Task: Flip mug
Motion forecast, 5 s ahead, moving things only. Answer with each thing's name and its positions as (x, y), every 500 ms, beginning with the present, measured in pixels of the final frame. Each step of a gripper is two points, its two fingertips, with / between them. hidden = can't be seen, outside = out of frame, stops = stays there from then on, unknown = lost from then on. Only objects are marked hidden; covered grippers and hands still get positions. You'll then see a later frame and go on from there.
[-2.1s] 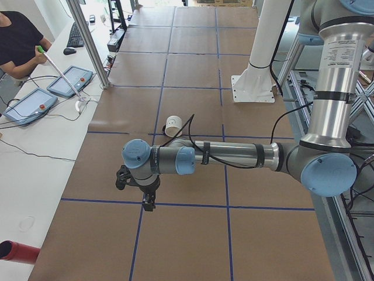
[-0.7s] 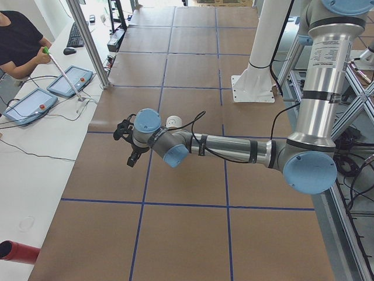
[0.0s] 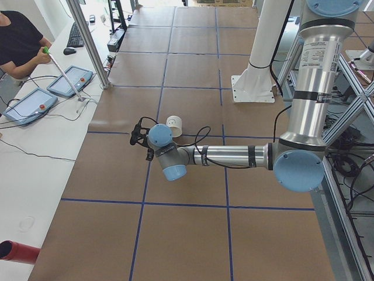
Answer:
white mug with black handle: (173, 126) (173, 126) (173, 126) (173, 126) (173, 126) (173, 125) (172, 123) (170, 116) (166, 101) (161, 85) (164, 80)
robot's left gripper: (149, 154)/(155, 137) (157, 151)/(159, 133) (161, 144)/(161, 127) (166, 142)/(165, 126) (170, 136)/(168, 120) (173, 129)/(171, 115) (173, 126)/(171, 114) (171, 112)/(171, 111) (167, 92)/(166, 91) (161, 78)/(161, 77) (163, 71)/(163, 70)

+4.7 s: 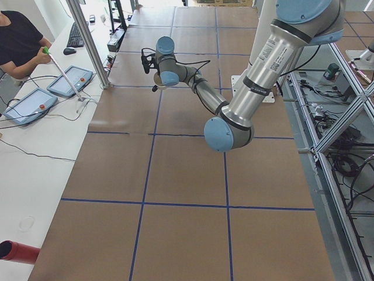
white mug with black handle: (160, 81) (165, 80) (171, 79) (175, 79) (177, 80) (180, 81) (181, 82) (181, 82) hidden hidden (181, 82)
robot's left gripper: (160, 75)/(159, 74) (166, 70)/(166, 70) (173, 72)/(173, 72) (176, 76)/(176, 75) (180, 78)/(180, 78) (181, 80)/(181, 76) (178, 69)/(179, 61) (170, 66)/(173, 55) (157, 91)/(160, 78) (147, 129)/(153, 115) (149, 166)/(155, 150)

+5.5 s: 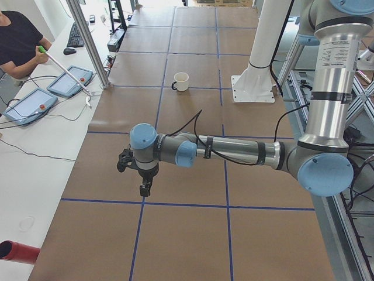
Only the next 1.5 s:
robot's left gripper: (148, 194)/(154, 175) (150, 210)/(156, 189) stops

